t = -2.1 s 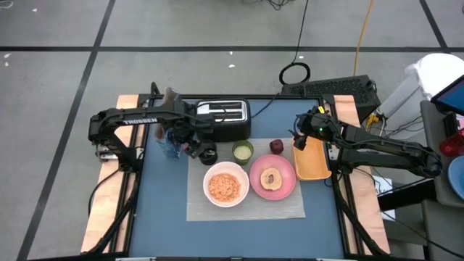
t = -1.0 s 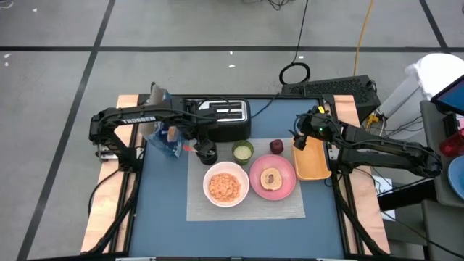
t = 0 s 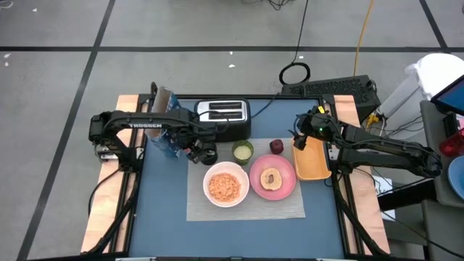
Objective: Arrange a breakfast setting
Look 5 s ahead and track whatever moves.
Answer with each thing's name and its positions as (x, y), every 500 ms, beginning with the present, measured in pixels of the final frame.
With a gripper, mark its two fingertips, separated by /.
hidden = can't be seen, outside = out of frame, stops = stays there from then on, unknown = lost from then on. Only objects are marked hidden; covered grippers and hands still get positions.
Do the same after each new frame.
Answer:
spoon with red handle: (199, 152) (199, 152) (198, 152) (198, 150) (198, 144) (199, 143) (197, 148) (192, 158) (186, 170) (183, 180) (183, 180)
robot's left gripper: (180, 144)/(190, 155) (186, 150)/(191, 156) (187, 151)/(189, 154) (187, 151)/(188, 151) (188, 146)/(189, 147) (192, 142)/(193, 143) (187, 149)/(188, 149) (185, 160)/(186, 160) (180, 170)/(181, 170) (178, 178)/(179, 178) (182, 179)/(183, 179)

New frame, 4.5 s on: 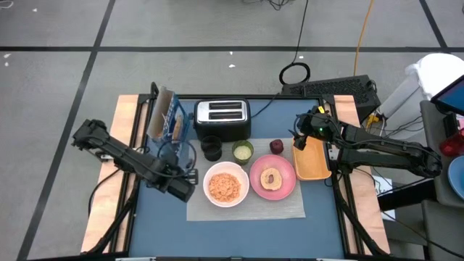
robot's left gripper: (178, 178)/(179, 178) (182, 179)/(183, 179) (189, 188)/(191, 188) (191, 191)/(192, 190) (193, 192)/(194, 191) (193, 191)/(194, 190) (195, 193)/(196, 193) (194, 193)/(195, 193) (192, 195)/(196, 195) (184, 198)/(189, 198) (180, 195)/(184, 195)

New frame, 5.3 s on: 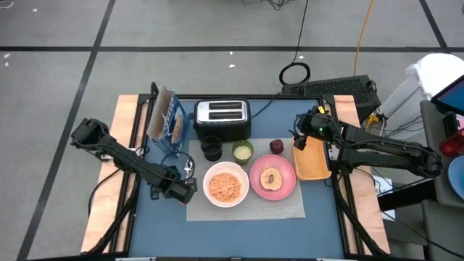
robot's left gripper: (177, 193)/(181, 192) (189, 194)/(192, 195) (202, 150)/(202, 154) (170, 119)/(171, 124) (160, 124)/(161, 129) (165, 128)/(166, 133) (166, 128)/(167, 133) (164, 144)/(163, 149) (167, 152)/(166, 157) (169, 150)/(168, 155) (173, 149)/(173, 154)
robot's right gripper: (288, 130)/(296, 117) (288, 129)/(295, 116) (285, 131)/(293, 120) (278, 128)/(283, 117) (277, 124)/(283, 113) (279, 123)/(284, 112) (287, 121)/(291, 109) stops

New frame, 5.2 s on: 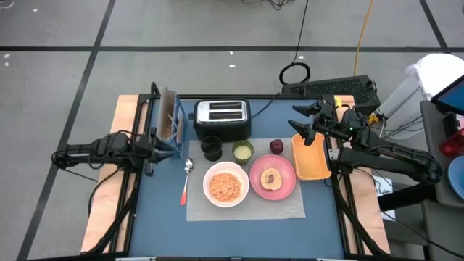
robot's right gripper: (289, 120)/(293, 108) (289, 120)/(293, 108) (288, 123)/(291, 111) (291, 129)/(292, 125) (296, 134)/(296, 133) (292, 137)/(292, 137) (290, 140)/(290, 139) (289, 141)/(289, 141) (289, 146)/(289, 146) (291, 147)/(291, 147) (291, 150)/(291, 150)

